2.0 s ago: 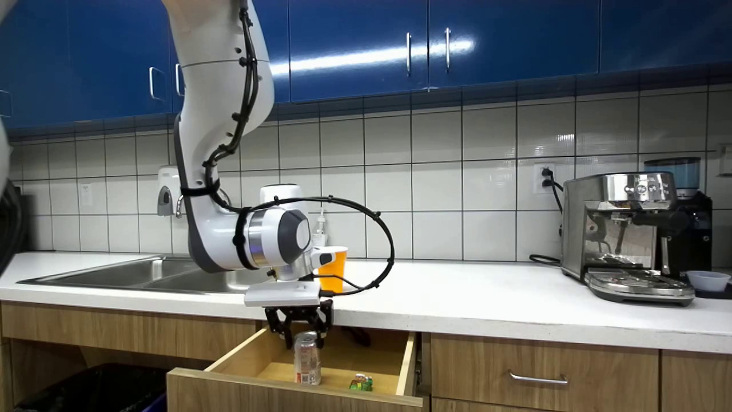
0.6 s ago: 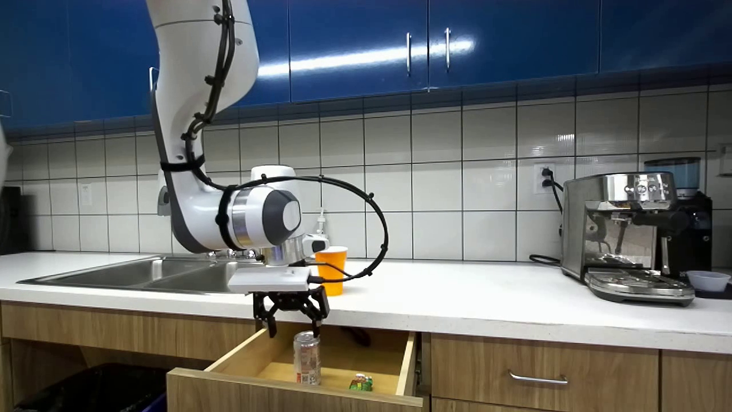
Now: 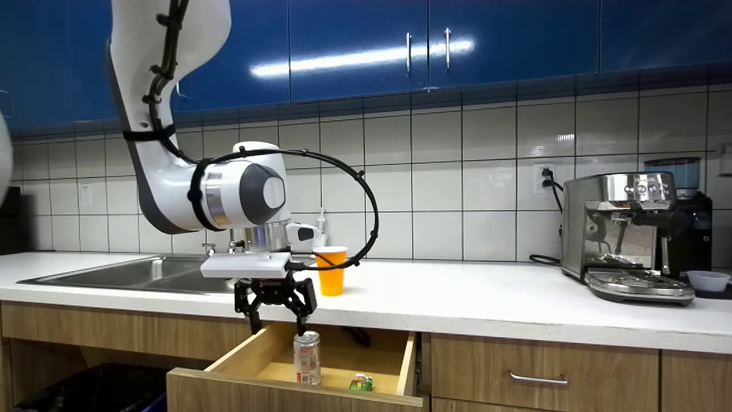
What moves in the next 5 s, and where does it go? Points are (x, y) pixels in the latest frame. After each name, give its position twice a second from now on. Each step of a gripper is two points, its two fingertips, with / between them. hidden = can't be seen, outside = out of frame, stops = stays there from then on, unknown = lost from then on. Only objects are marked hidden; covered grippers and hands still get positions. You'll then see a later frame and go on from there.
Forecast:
gripper: (300, 333)/(257, 333) (283, 350)/(237, 347) (283, 348)/(238, 343) (285, 349)/(240, 342) (284, 351)/(240, 345) (289, 363)/(248, 352) (288, 373)/(252, 358) (282, 379)/(252, 359) (276, 386)/(254, 362) (274, 397)/(256, 370) (279, 406)/(265, 377)

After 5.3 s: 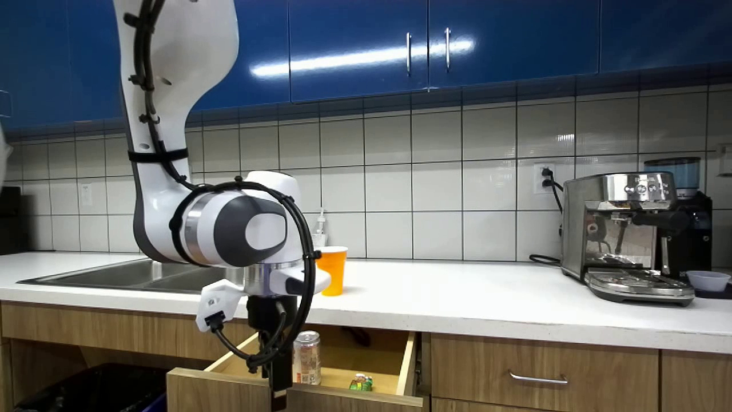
wooden drawer: (301, 380) (301, 380) (301, 380) (301, 380) (301, 380) (302, 380) (304, 379) (307, 379) (311, 378) (314, 377) (317, 377)
small green packet: (361, 385) (361, 385) (361, 385) (361, 385) (361, 385) (361, 384) (363, 380) (365, 376) (367, 371) (369, 368) (371, 364)
gripper: (280, 407)/(267, 378) (279, 408)/(266, 379) (269, 406)/(268, 373) (265, 404)/(274, 369) (271, 399)/(282, 365) (280, 403)/(291, 369) (290, 401)/(301, 368) (303, 396)/(311, 364) (315, 391)/(321, 360) (325, 385)/(330, 356) (329, 381)/(334, 352)

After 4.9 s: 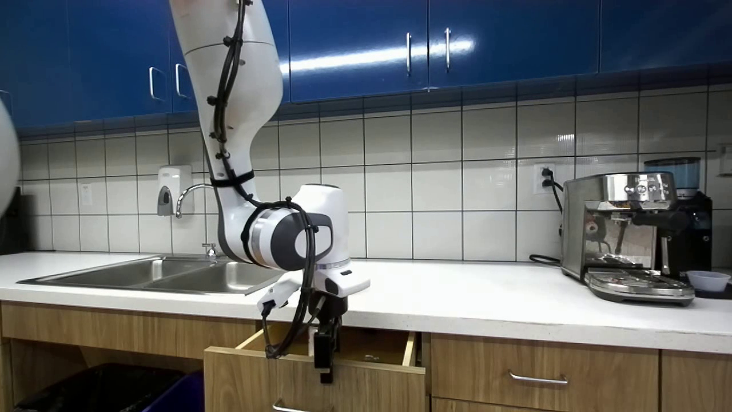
gripper: (329, 382)/(333, 353) (332, 378)/(336, 351) (338, 376)/(340, 349) (343, 374)/(344, 348) (345, 375)/(346, 350) (337, 365)/(337, 339) (319, 359)/(318, 331) (316, 363)/(307, 336) (341, 370)/(315, 352) (353, 369)/(323, 355) (353, 370)/(324, 357)

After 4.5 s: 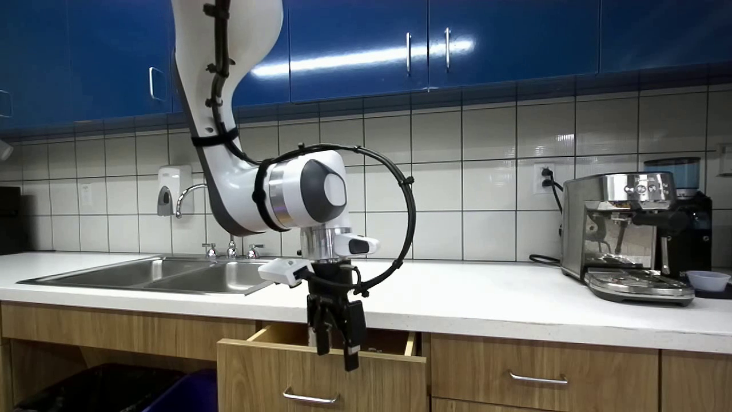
gripper: (352, 369)/(323, 355) (353, 370)/(324, 356) (357, 372)/(325, 361) (363, 371)/(330, 364) (367, 372)/(333, 365) (374, 370)/(339, 363) (379, 367)/(344, 360) (380, 365)/(343, 359) (366, 366)/(328, 359) (350, 351)/(310, 345) (339, 320)/(298, 316)

